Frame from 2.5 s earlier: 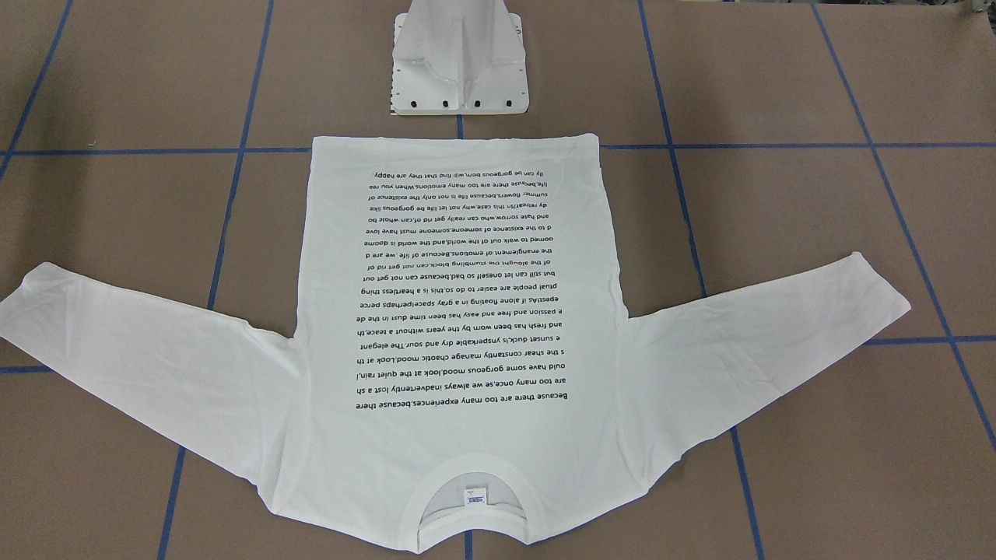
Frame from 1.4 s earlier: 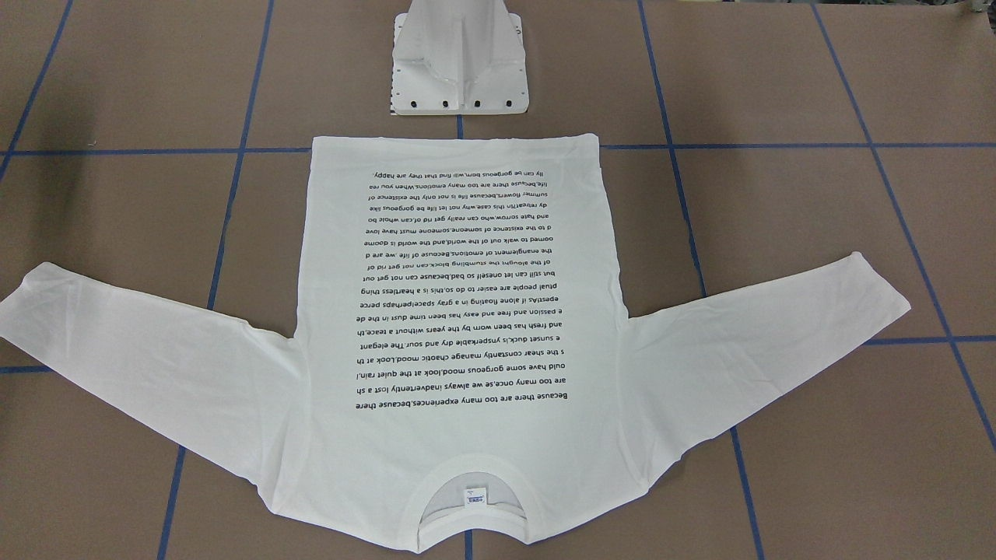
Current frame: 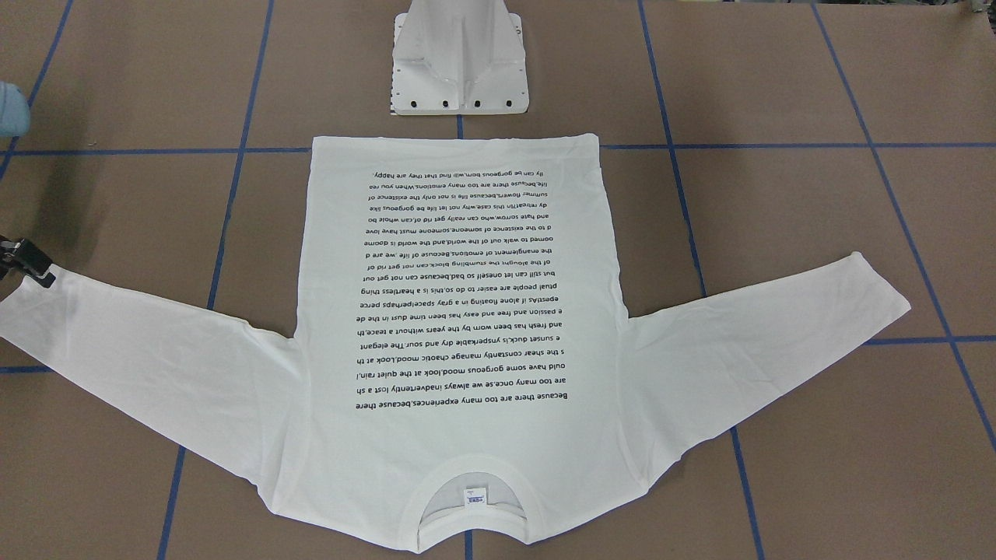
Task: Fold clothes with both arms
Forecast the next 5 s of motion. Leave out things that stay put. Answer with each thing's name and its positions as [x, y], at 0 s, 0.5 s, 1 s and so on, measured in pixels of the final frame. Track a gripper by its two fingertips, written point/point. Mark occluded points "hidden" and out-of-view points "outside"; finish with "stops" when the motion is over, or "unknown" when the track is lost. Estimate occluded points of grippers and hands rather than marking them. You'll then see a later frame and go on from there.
white long-sleeved shirt: [458, 341] [458, 341] [459, 341] [465, 341] [472, 343] [479, 344] [493, 344] [503, 342] [510, 341] stops
robot's right gripper: [51, 284]/[10, 277] [49, 285]/[24, 279] [55, 293]/[51, 292] [62, 304]/[60, 303] [78, 347]/[76, 347] [152, 390]/[150, 391] [284, 398]/[282, 398] [426, 361]/[424, 362] [504, 334]/[502, 334] [544, 297]/[542, 298] [564, 266]/[562, 267]

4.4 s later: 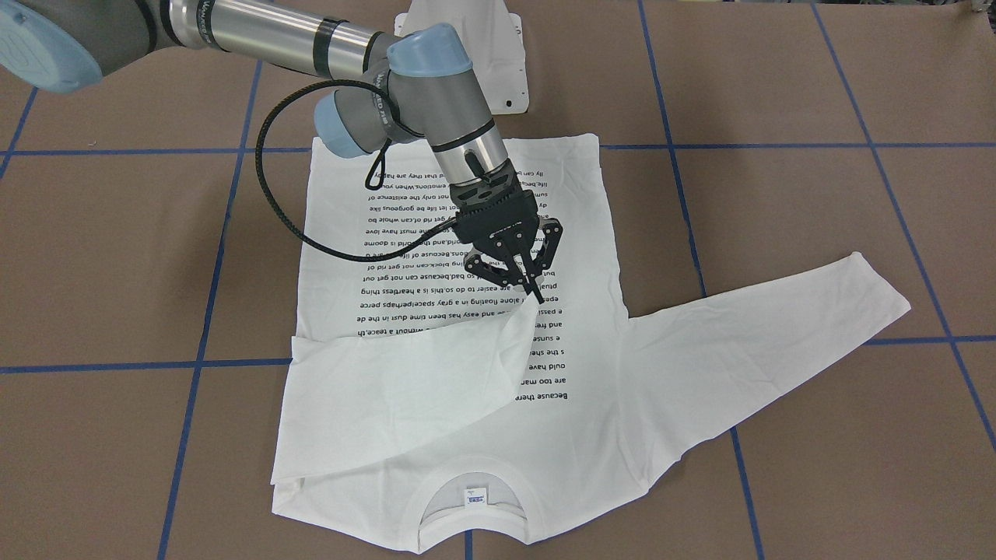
robot's left gripper: outside outside outside outside outside outside outside outside outside outside outside/[989, 234]
robot's right gripper: [538, 305]/[536, 306] [561, 271]/[560, 271] [565, 252]/[563, 253] [574, 245]/[536, 258] [566, 269]/[510, 282] [590, 306]/[534, 312] [600, 313]/[547, 318] [641, 281]/[599, 288] [641, 295]/[592, 300] [562, 346]/[492, 346] [310, 399]/[230, 409]

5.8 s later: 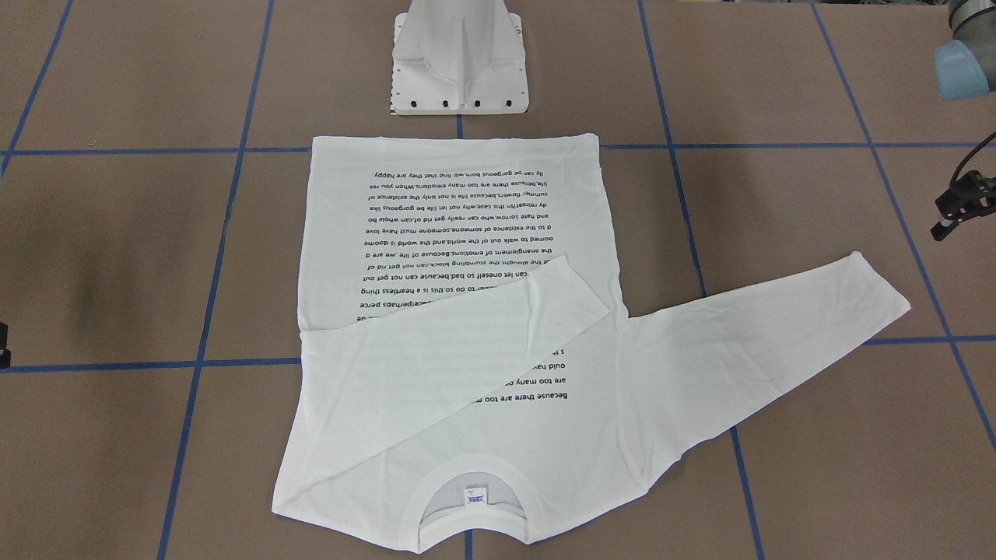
white long-sleeved shirt: [514, 339] [514, 339] [514, 339] [514, 339] [514, 339] [514, 339] [514, 339] [510, 340] [506, 341] [501, 342] [490, 342]
robot's left gripper: [992, 243]/[932, 235] [966, 244]/[913, 240] [927, 251]/[880, 248] [887, 252]/[844, 247] [878, 264]/[837, 259] [873, 265]/[838, 261] [867, 265]/[836, 261] [850, 262]/[849, 262] [838, 262]/[836, 261] [803, 298]/[801, 298] [706, 320]/[705, 320]

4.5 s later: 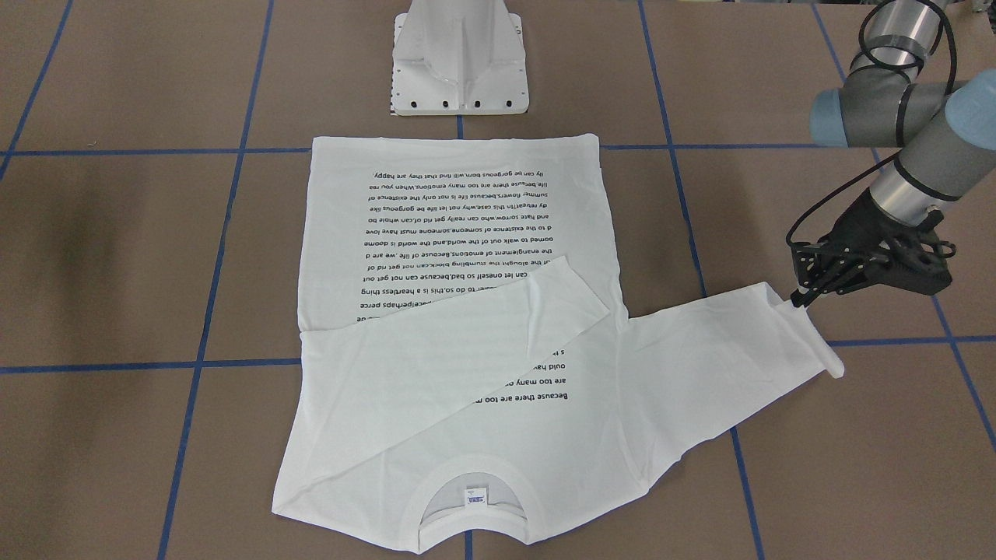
white long-sleeved shirt: [501, 342] [489, 342] [480, 342] [474, 341] stops
robot's left gripper: [797, 303]/[796, 303] [693, 319]/[692, 318] [574, 290]/[573, 289] [485, 268]/[483, 268] [424, 272]/[423, 271] [419, 269]/[393, 254] [442, 277]/[392, 252] [480, 319]/[427, 299] [544, 349]/[488, 326] [634, 369]/[575, 339] [693, 378]/[634, 343]
robot's right gripper: outside outside outside outside outside outside outside [33, 327]/outside [152, 338]/[78, 341] [271, 347]/[202, 345] [369, 366]/[305, 359]

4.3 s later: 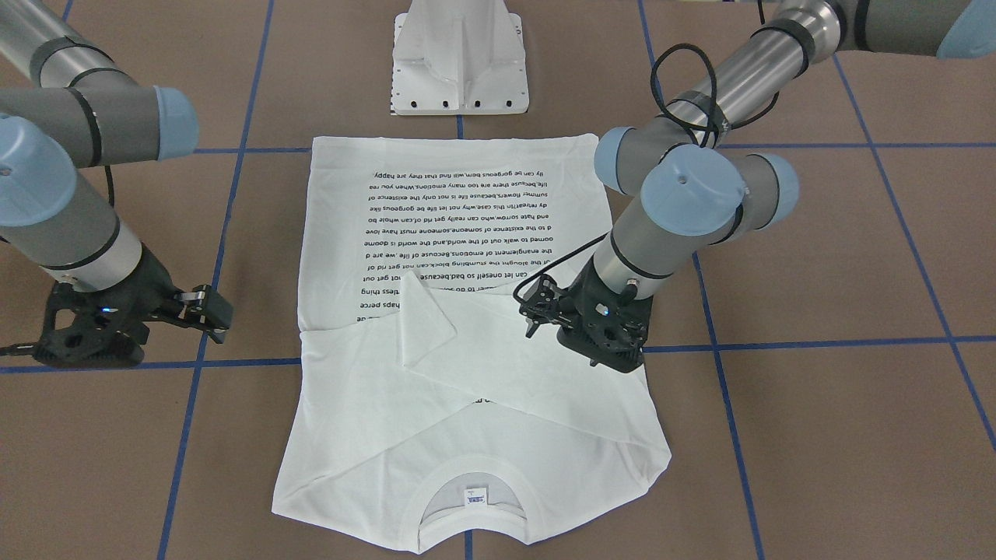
robot's left gripper: [590, 361]/[533, 335] [680, 377]/[620, 342] [697, 379]/[637, 343] [698, 377]/[639, 342] [701, 373]/[642, 338] [701, 373]/[641, 337] [701, 372]/[641, 337] [700, 371]/[640, 336] [699, 369]/[639, 333] [708, 346]/[649, 311] [678, 271]/[624, 249]
robot's right gripper: [220, 338]/[149, 339] [327, 361]/[261, 356] [417, 360]/[357, 352] [462, 346]/[406, 338] [463, 343]/[408, 335] [454, 344]/[399, 337] [434, 339]/[379, 332] [381, 335]/[325, 330] [312, 331]/[251, 330] [291, 293]/[225, 295] [294, 239]/[233, 238]

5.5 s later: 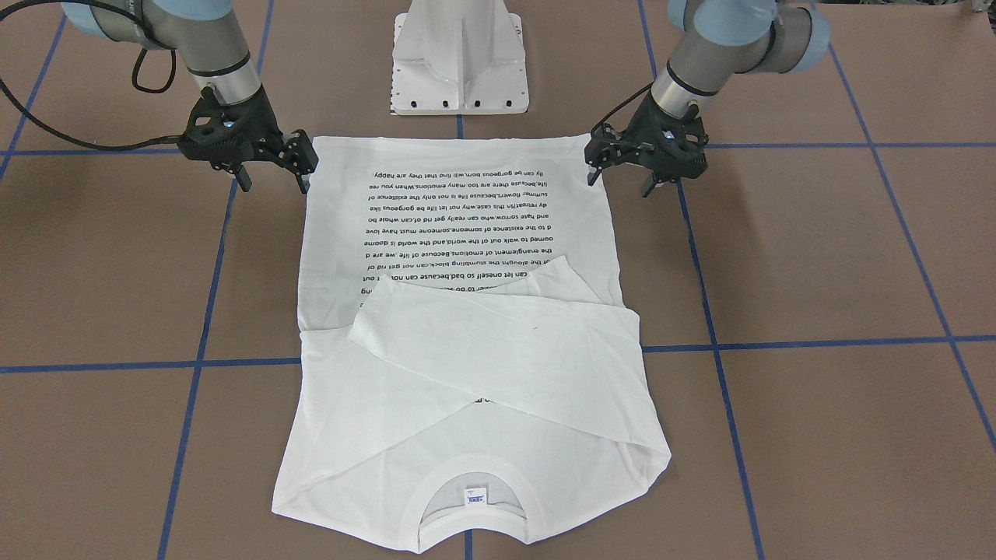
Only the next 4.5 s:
robot's left gripper: [636, 191]/[588, 181] [613, 156]/[568, 152] [612, 149]/[572, 147] [599, 149]/[586, 148] [590, 144]/[589, 144] [581, 133]/[581, 133] [572, 123]/[572, 123] stops
robot's right gripper: [306, 189]/[253, 187] [308, 173]/[256, 171] [299, 170]/[247, 167] [300, 169]/[248, 166] [296, 169]/[244, 166] [293, 166]/[242, 161] [314, 153]/[269, 150] [322, 148]/[285, 145] [326, 149]/[298, 148] [334, 152]/[314, 151]

